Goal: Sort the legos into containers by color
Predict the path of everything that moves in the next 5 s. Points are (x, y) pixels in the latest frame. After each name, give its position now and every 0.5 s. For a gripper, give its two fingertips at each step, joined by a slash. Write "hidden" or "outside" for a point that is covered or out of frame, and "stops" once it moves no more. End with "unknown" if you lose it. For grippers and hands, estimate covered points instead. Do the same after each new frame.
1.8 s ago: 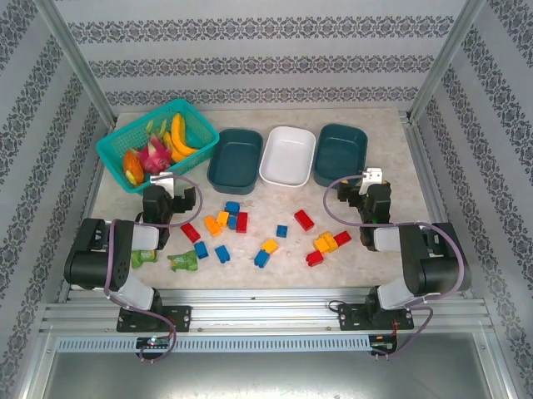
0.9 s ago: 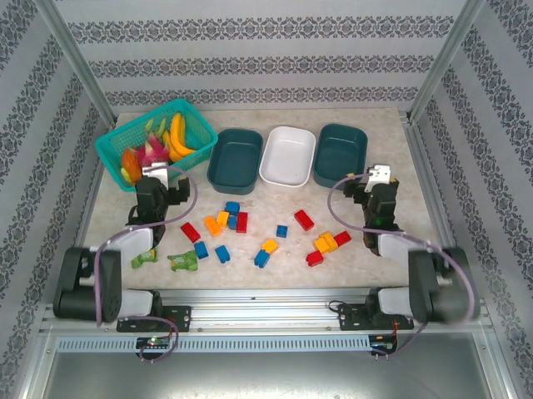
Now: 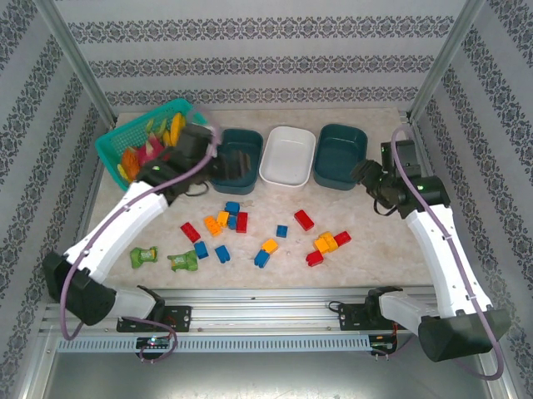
red lego brick: (342, 239) (342, 239) (342, 237) (341, 236) (341, 204) (338, 181) (335, 165) stops
robot's left gripper: (211, 162)/(242, 161) (259, 207)/(284, 217) (268, 213)/(292, 226) (272, 214)/(296, 229) (271, 208)/(296, 220) (269, 161)/(295, 161) (269, 152)/(295, 150) (240, 165)/(269, 160) (197, 223)/(224, 214) (192, 247)/(214, 237) (207, 236)/(224, 230)
robot's right gripper: (359, 174)/(378, 190) (341, 218)/(354, 233) (340, 228)/(349, 242) (338, 231)/(345, 241) (341, 212)/(347, 219) (337, 157)/(343, 162) (332, 159)/(343, 167) (328, 121)/(343, 132) (286, 204)/(303, 202) (276, 233)/(291, 226) (271, 233)/(286, 226)

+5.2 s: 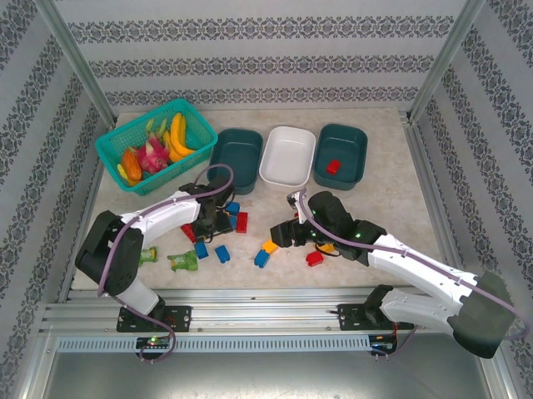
small blue lego brick: hidden hidden hidden (281, 231) (281, 231) (281, 231) (281, 231) (281, 231) (281, 232) hidden (282, 165)
robot's left gripper: (206, 237)/(224, 232) (209, 234)/(224, 231) (212, 230)/(221, 228) (204, 213)/(213, 211) (229, 164)/(237, 163) (234, 173)/(245, 172) (226, 162)/(245, 159) (214, 203)/(234, 198) (205, 225)/(223, 218) (206, 214)/(224, 206) (227, 171)/(246, 160)
robot's right gripper: (271, 232)/(285, 226) (272, 232)/(286, 226) (273, 231)/(288, 225) (278, 214)/(294, 211) (275, 183)/(291, 188) (278, 184)/(294, 194) (276, 202)/(294, 210) (274, 222)/(290, 227) (276, 230)/(288, 234) (271, 207)/(279, 208) (278, 159)/(286, 161)

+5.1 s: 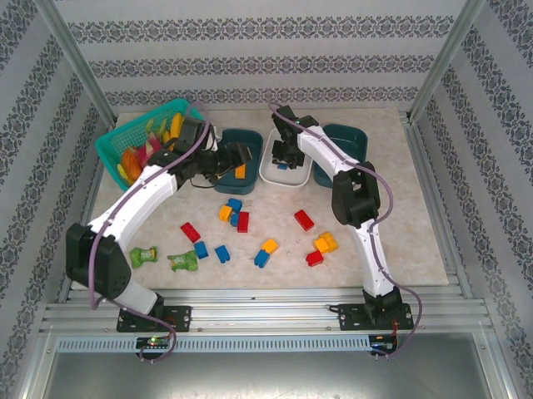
small orange lego brick: (225, 213) (225, 213) (225, 213) (225, 213) hidden (224, 214) (224, 209) (226, 181) stops
robot's left gripper: (230, 169)/(248, 159) (234, 167)/(253, 157) (222, 168)/(241, 160) (205, 214)/(224, 212) (212, 216)/(229, 217) (217, 213)/(232, 214) (220, 212)/(231, 213) (217, 186)/(226, 187) (226, 174)/(235, 176) (222, 178)/(237, 180) (210, 168)/(236, 167)
robot's right gripper: (280, 163)/(287, 165) (279, 166)/(293, 170) (275, 133)/(291, 137) (265, 216)/(280, 216) (265, 217)/(279, 216) (266, 217)/(280, 217) (266, 219)/(280, 218) (264, 203)/(277, 203) (270, 178)/(284, 182) (274, 189)/(288, 193) (267, 219)/(288, 225)

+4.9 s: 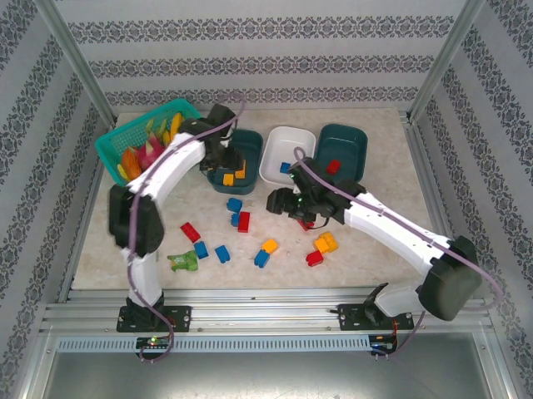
blue lego brick: (261, 259) (261, 259) (259, 258) (258, 237) (278, 179) (276, 176) (275, 177) (274, 176) hidden (274, 176) (274, 176)
robot's left gripper: (215, 167)/(236, 168) (198, 218)/(223, 218) (194, 233)/(217, 235) (196, 232)/(218, 231) (219, 194)/(242, 188) (227, 184)/(250, 177) (225, 183)/(249, 176) (202, 190)/(228, 182) (180, 216)/(206, 207) (147, 248)/(170, 234) (140, 260)/(163, 246)
robot's right gripper: (271, 207)/(290, 213) (258, 249)/(279, 259) (257, 258)/(270, 265) (250, 239)/(259, 242) (276, 173)/(285, 176) (270, 176)/(278, 179) (268, 176)/(281, 181) (265, 158)/(280, 161) (247, 197)/(262, 195) (198, 239)/(217, 228) (186, 241)/(202, 229)

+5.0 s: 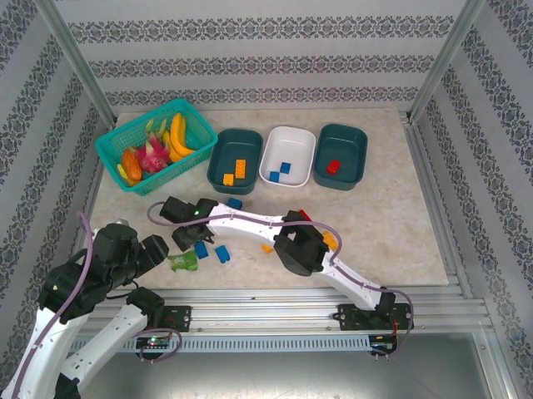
long red lego brick: hidden hidden hidden (345, 162) (345, 168) (346, 173) stops
robot's left gripper: (140, 260)/(163, 246) (143, 260)/(166, 248) (191, 214)/(213, 205) (258, 176)/(280, 171) (272, 169)/(293, 165) (271, 169)/(293, 166) (256, 183)/(279, 180) (264, 222)/(286, 231) (262, 241)/(279, 255) (263, 247)/(270, 253) (244, 183)/(253, 185)
robot's right gripper: (185, 240)/(202, 229) (191, 230)/(197, 226) (236, 157)/(244, 156) (342, 155)/(348, 158) (342, 167)/(348, 170) (335, 169)/(343, 173) (329, 149)/(342, 156) (313, 204)/(330, 209) (316, 245)/(332, 252) (317, 246)/(332, 253) (305, 220)/(321, 226)

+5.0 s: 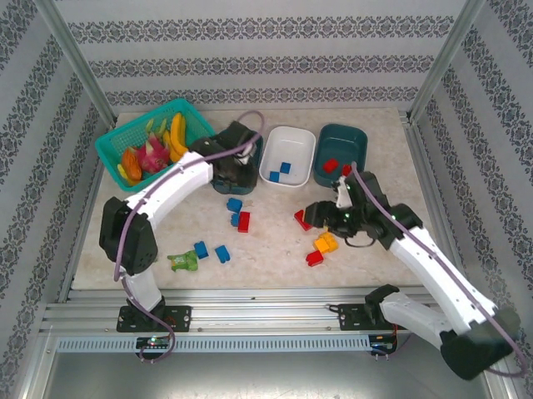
blue lego brick: (201, 249) (201, 249) (201, 249) (201, 249) (201, 250) (202, 250) (210, 242) (244, 199) (284, 170) (290, 176) (292, 179)
robot's left gripper: (243, 182)/(252, 183) (241, 181)/(250, 180) (237, 181)/(253, 180) (209, 175)/(228, 171) (152, 241)/(170, 230) (141, 258)/(159, 246) (143, 260)/(161, 248) (177, 244)/(194, 235) (229, 201)/(245, 194) (243, 192)/(259, 185) (241, 193)/(258, 187)
robot's right gripper: (305, 219)/(320, 225) (284, 187)/(299, 193) (282, 189)/(296, 196) (251, 208)/(266, 208) (195, 245)/(213, 236) (194, 252)/(212, 244) (200, 250)/(210, 246) (211, 219)/(220, 216) (285, 164)/(294, 165) (287, 176)/(297, 177) (285, 164)/(300, 167)

